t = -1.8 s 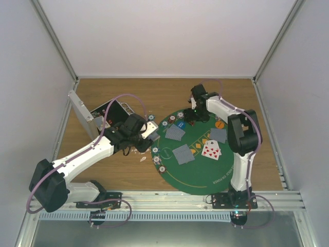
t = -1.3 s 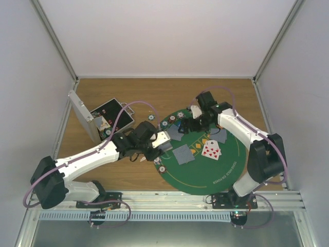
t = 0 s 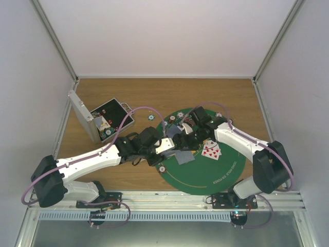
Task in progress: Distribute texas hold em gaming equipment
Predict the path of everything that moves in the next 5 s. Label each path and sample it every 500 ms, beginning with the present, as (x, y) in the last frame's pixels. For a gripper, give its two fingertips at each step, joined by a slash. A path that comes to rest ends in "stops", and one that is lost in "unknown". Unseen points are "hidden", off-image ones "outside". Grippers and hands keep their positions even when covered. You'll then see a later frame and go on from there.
blue-backed playing card: (169, 152) (170, 152) (170, 152) (171, 152) (171, 151) (179, 147) (195, 148) (208, 153) (209, 158) stops
robot's right gripper: (169, 149)/(180, 150) (169, 152)/(181, 153) (172, 151)/(181, 152) (172, 150)/(176, 151) (175, 150)/(175, 150) (183, 147)/(183, 147) (203, 142)/(203, 142) (213, 158)/(213, 158) (217, 161)/(220, 164) (209, 137)/(220, 150) (174, 143)/(185, 149)

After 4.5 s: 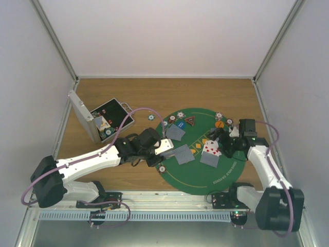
robot's right gripper: (207, 136)/(218, 148) (172, 144)/(183, 150) (168, 150)/(179, 154) (170, 152)/(178, 154) (173, 150)/(179, 153) (174, 149)/(175, 149) (178, 145)/(178, 145) (177, 146)/(177, 146) (174, 147)/(175, 148) stops

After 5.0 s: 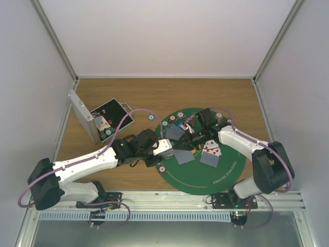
blue-backed playing card: (170, 148) (188, 147) (207, 152) (207, 159) (207, 162) (209, 162) stops
robot's right gripper: (174, 148)/(174, 148) (203, 138)/(203, 138) (215, 152)/(215, 152) (213, 160)/(213, 160) (214, 163)/(214, 163) (216, 164)/(217, 166) (218, 161)/(222, 165) (199, 138)/(208, 147) (169, 140)/(179, 146) (165, 147)/(174, 150) (165, 148)/(173, 152)

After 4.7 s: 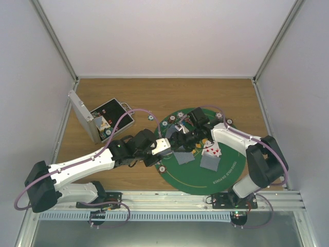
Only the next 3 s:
deck of blue-backed cards: (164, 151) (164, 150) (154, 141) (143, 140) (139, 150) stops
robot's left gripper: (158, 147)/(163, 157) (158, 147)/(163, 157) (151, 142)/(158, 149) (136, 141)/(146, 143) (133, 150)/(144, 150) (130, 148)/(147, 148) (131, 119)/(148, 121)
robot's right gripper: (165, 147)/(174, 151) (164, 148)/(171, 152) (170, 133)/(182, 138) (192, 116)/(207, 121) (199, 112)/(215, 117) (200, 114)/(215, 120) (214, 106)/(231, 112)

